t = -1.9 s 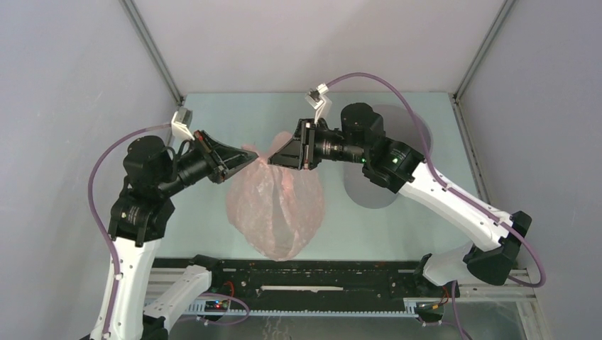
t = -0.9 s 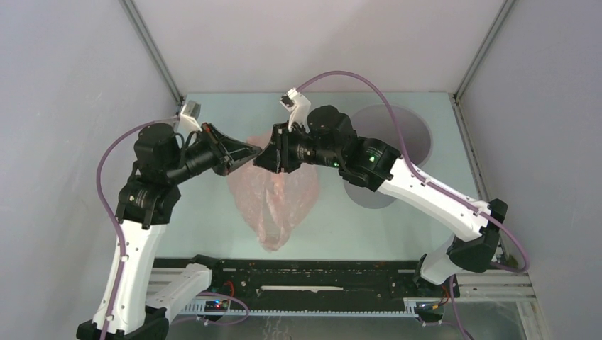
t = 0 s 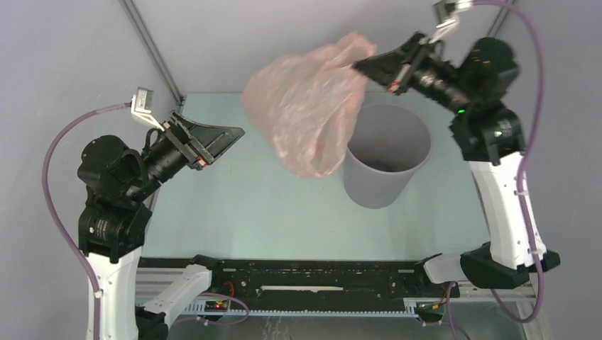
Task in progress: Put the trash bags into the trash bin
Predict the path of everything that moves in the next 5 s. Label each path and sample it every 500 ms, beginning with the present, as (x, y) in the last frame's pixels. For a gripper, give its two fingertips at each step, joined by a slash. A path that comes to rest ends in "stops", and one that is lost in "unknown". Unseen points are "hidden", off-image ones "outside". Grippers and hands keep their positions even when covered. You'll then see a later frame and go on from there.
pink plastic trash bag: (309, 105) (363, 94) (385, 109) (401, 128) (397, 134) (371, 148) (337, 160) (332, 160) (327, 161) stops
grey trash bin: (387, 155) (387, 155) (387, 155) (387, 155) (387, 156) (364, 164) (331, 174) (324, 176) (317, 177) stops
robot's left gripper: (233, 132)/(244, 126) (248, 132)/(258, 123) (296, 132)/(309, 124) (329, 147)/(337, 143) (345, 147)/(351, 144) (334, 150)/(334, 150) (285, 166)/(285, 166) (259, 175)/(275, 167) (233, 154)/(251, 143) (306, 155)/(325, 147) (292, 164)/(316, 161)
robot's right gripper: (352, 65)/(352, 65) (421, 92)/(421, 92) (437, 114)/(437, 114) (437, 123)/(437, 123) (433, 123)/(433, 123) (410, 141)/(410, 141) (358, 144)/(358, 144) (374, 146)/(374, 146) (373, 149)/(373, 149) (368, 151)/(368, 151) (347, 145)/(347, 145)

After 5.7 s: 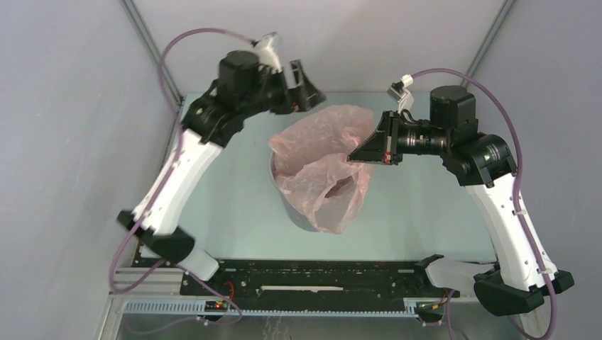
pink plastic trash bag: (323, 166) (319, 181) (317, 175) (320, 169) (317, 170) (315, 169) (315, 170) (315, 170) (317, 168) (316, 166) (316, 163)
robot's left gripper: (300, 99)/(324, 97) (329, 137)/(345, 140) (316, 159)/(328, 161) (297, 134)/(320, 136) (306, 142)/(325, 146) (315, 146)/(333, 149) (308, 160)/(330, 164) (320, 146)/(331, 147) (321, 138)/(321, 138) (300, 136)/(300, 136) (287, 129)/(287, 129)
robot's right gripper: (348, 157)/(348, 157) (347, 166)/(347, 166) (341, 157)/(341, 157) (348, 139)/(348, 139) (334, 140)/(334, 140) (327, 135)/(327, 135) (331, 149)/(331, 149) (327, 134)/(328, 135) (338, 138)/(346, 148) (336, 154)/(346, 161) (345, 176)/(345, 176)

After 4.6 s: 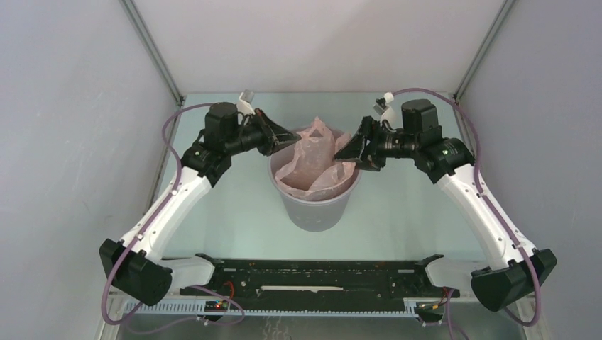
robot's left gripper: (300, 137)/(300, 137) (285, 129)/(285, 129) (257, 149)/(265, 140) (272, 138)/(296, 136) (299, 151)/(321, 158) (308, 140)/(309, 140) (261, 145)/(261, 145) (268, 144)/(268, 144) (268, 144)/(268, 144) (259, 160)/(259, 160) (252, 171)/(252, 171)
robot's right gripper: (334, 158)/(344, 164) (347, 177)/(347, 177) (352, 176)/(352, 176) (351, 177)/(351, 177) (351, 176)/(351, 176) (354, 177)/(354, 177) (362, 189)/(362, 189) (344, 195)/(361, 203) (345, 192)/(353, 197) (351, 207)/(351, 207) (352, 207)/(352, 207)

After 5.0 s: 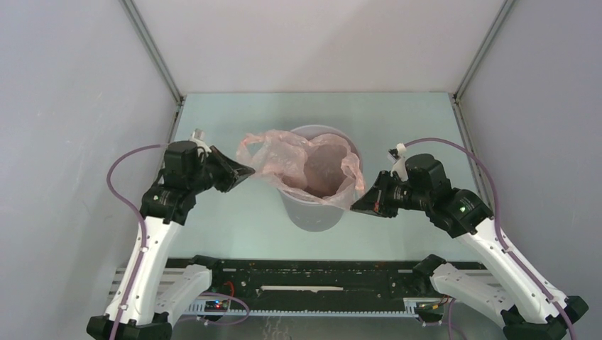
robot's left gripper: (253, 170)/(253, 170) (252, 178)/(252, 178) (264, 178)/(264, 178) (263, 186)/(263, 186) (264, 187)/(265, 187) (265, 187)/(265, 187) (265, 188)/(266, 188) stops
robot's right gripper: (352, 207)/(352, 207) (354, 205)/(354, 205) (358, 207)/(363, 207) (367, 185)/(388, 180) (353, 146)/(375, 142) (331, 141)/(345, 125) (327, 124)/(327, 124) (335, 115)/(335, 115) (340, 114)/(353, 111) (362, 139)/(377, 141) (359, 135)/(361, 136)

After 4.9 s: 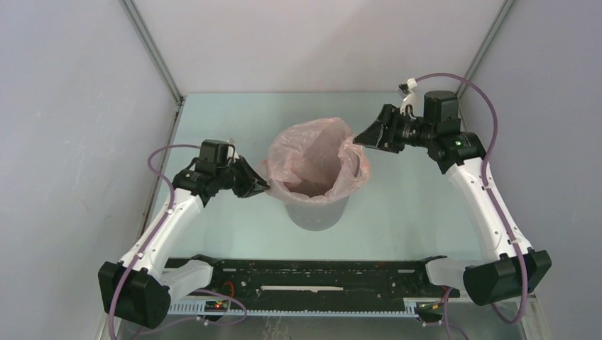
robot's left gripper: (269, 187)/(270, 186) (270, 187)/(270, 186) (270, 187)/(271, 186) (272, 186)/(272, 186) (272, 188)/(272, 188) (240, 179)/(254, 171) (264, 154)/(275, 145) (285, 156)/(286, 154) (279, 156)/(279, 156) (273, 176)/(273, 176) (262, 184)/(269, 178)
robot's right gripper: (355, 140)/(366, 143) (374, 137)/(374, 137) (375, 164)/(375, 164) (384, 170)/(384, 170) (366, 171)/(366, 171) (367, 169)/(367, 169) (368, 171)/(368, 171) (367, 169)/(367, 169) (365, 168)/(365, 168) (363, 171)/(363, 171) (382, 165)/(395, 172)

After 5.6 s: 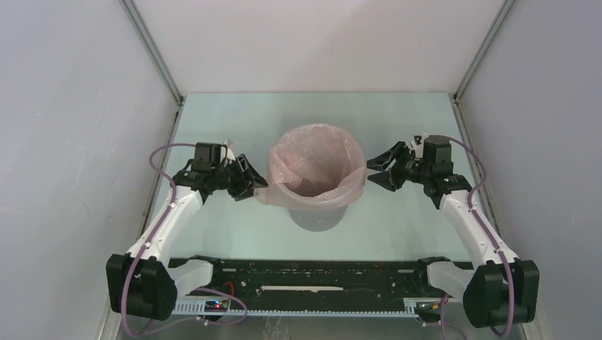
pink plastic trash bag: (315, 168) (316, 169) (316, 169) (316, 169) (316, 169) (316, 169) (326, 164) (327, 160) stops
grey trash bin: (317, 178) (317, 178) (317, 178) (317, 178) (317, 178) (317, 178) (326, 174) (331, 167) (325, 164) stops
robot's left gripper: (259, 192)/(268, 184) (268, 199)/(275, 194) (268, 201)/(275, 196) (268, 201)/(276, 195) (271, 201)/(279, 195) (274, 203)/(282, 198) (274, 205)/(282, 200) (275, 204)/(281, 200) (286, 201)/(286, 201) stops
robot's right gripper: (363, 165)/(368, 177) (366, 181)/(368, 184) (360, 180)/(366, 191) (367, 147)/(382, 154) (301, 166)/(326, 159) (290, 168)/(315, 164) (313, 163)/(339, 158) (300, 166)/(325, 160) (309, 172)/(333, 170) (305, 179)/(329, 177) (309, 163)/(335, 160)

